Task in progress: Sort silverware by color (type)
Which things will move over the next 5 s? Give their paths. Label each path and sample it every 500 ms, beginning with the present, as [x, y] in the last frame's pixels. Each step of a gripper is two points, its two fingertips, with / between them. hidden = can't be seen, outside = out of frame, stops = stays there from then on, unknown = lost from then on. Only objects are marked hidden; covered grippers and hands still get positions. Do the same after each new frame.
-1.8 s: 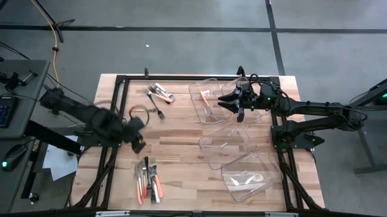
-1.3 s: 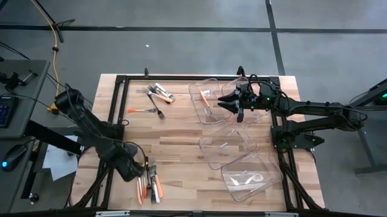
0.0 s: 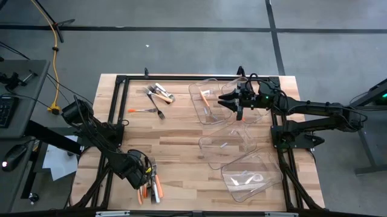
peach-handled fork: [138, 186] [138, 186] [131, 187] [123, 181] [155, 136] [177, 98] [186, 98] [192, 101] [196, 104] [197, 105] [203, 106]
robot's left gripper: [131, 171]/[136, 173] [132, 171]/[136, 172] [133, 171]/[133, 171] [129, 163]/[129, 163] [154, 115]/[154, 115] [177, 86]/[177, 86] [188, 84]/[188, 84] [189, 85]/[189, 85] [197, 93]/[197, 93] stops
robot's right gripper: [218, 101]/[218, 98] [218, 101]/[218, 98] [218, 101]/[218, 98] [218, 101]/[219, 97] [218, 100]/[219, 96] [218, 100]/[218, 96] [218, 102]/[218, 98] [214, 102]/[214, 98] [195, 106]/[195, 102] [194, 107]/[194, 106] [197, 107]/[197, 106]

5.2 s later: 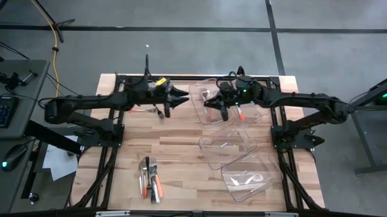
peach-handled fork: [207, 107] [228, 101] [222, 100] [216, 99] [211, 101] [209, 104] [210, 110] stops
robot's left gripper: [188, 93]/[188, 98] [175, 97]/[175, 102] [175, 99]/[175, 100] [174, 98]/[174, 98] stops
robot's right gripper: [205, 104]/[205, 103] [224, 97]/[224, 97] [223, 97]/[223, 97] [206, 97]/[207, 97] [208, 98]/[209, 97] [208, 99]/[209, 98] [207, 96]/[209, 95] [217, 100]/[218, 98] [222, 105]/[222, 102] stops

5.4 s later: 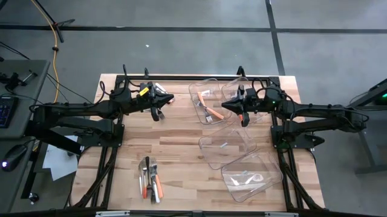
robot's left gripper: [174, 95]/[174, 95] [174, 95]/[174, 95] [174, 95]/[174, 95] [174, 94]/[174, 95] [173, 92]/[174, 97] [172, 90]/[174, 96] [160, 83]/[165, 86] [143, 102]/[147, 105] [144, 107]/[146, 112] stops

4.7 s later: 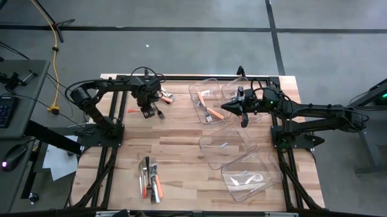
small orange-handled spoon: [142, 110] [142, 111] [154, 107] [166, 104] [176, 101] [184, 102] [198, 105] [201, 106] [201, 106] [210, 103] [228, 100]
robot's left gripper: [144, 109]/[145, 111] [144, 110]/[145, 110] [152, 97]/[152, 97] [173, 91]/[173, 91] [177, 98]/[177, 98] [186, 101]/[186, 101] [200, 105]/[200, 105] [203, 106]/[203, 106] [203, 106]/[203, 107] [195, 103]/[196, 108] [179, 102]/[179, 107]
robot's right gripper: [221, 107]/[221, 107] [221, 107]/[221, 107] [221, 107]/[221, 107] [221, 107]/[221, 107] [221, 107]/[221, 107] [214, 109]/[214, 109] [202, 112]/[202, 107] [199, 114]/[199, 110] [199, 112]/[199, 112] [206, 107]/[206, 107] [229, 103]/[229, 103]

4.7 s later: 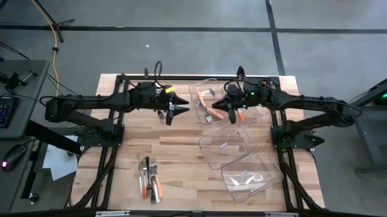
small orange-handled spoon: [214, 102] [235, 100] [239, 95] [243, 95] [243, 100] [242, 104] stops
robot's left gripper: [189, 103]/[189, 109] [175, 101]/[175, 105] [174, 103]/[174, 103] [174, 103]/[174, 103] stops
robot's right gripper: [213, 106]/[213, 106] [234, 101]/[234, 101] [237, 99]/[237, 99] [243, 95]/[243, 94] [243, 105]/[243, 105] [242, 107]/[242, 107] [242, 108]/[243, 107] [242, 104]/[246, 101] [228, 97]/[231, 92] [216, 106]/[216, 98] [216, 107]/[216, 99]

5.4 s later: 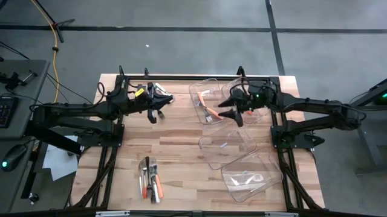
robot's left gripper: [173, 97]/[173, 97] [173, 97]/[173, 97] [173, 97]/[173, 97] [173, 97]/[173, 97] [173, 97]/[173, 97] [169, 91]/[170, 92] [155, 90]/[163, 92] [151, 102]/[158, 101] [151, 106]/[158, 104] [153, 106]/[153, 106] [147, 106]/[147, 106]

